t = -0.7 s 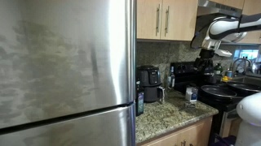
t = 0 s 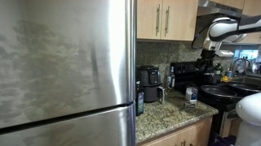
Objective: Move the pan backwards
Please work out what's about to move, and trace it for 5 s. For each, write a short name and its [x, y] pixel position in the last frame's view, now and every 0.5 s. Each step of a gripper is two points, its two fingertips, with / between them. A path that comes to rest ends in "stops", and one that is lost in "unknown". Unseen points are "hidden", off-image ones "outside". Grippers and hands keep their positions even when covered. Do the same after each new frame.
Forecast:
gripper: [204, 72]/[197, 73] [229, 73]/[219, 76] [232, 74]/[220, 76] [242, 73]/[233, 78] [241, 74]/[233, 79] [254, 83]/[247, 87] [255, 86]/[248, 91] [250, 95]/[244, 100] [250, 99]/[243, 104] [248, 105]/[241, 107] [243, 103]/[241, 103]

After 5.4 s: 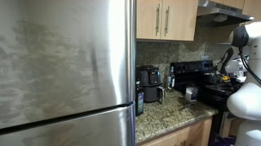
black frying pan: [220, 90] [216, 87] [211, 85] [207, 83] [199, 82] [194, 83] [192, 85] stops
gripper: [240, 98]/[239, 98] [235, 95]/[235, 95] [220, 83]/[220, 83] [216, 81]/[216, 81] [207, 81]/[207, 81] [209, 88]/[209, 88] [209, 93]/[209, 93] [209, 91]/[209, 91] [207, 92]/[207, 92] [204, 89]/[204, 89] [203, 91]/[203, 91]

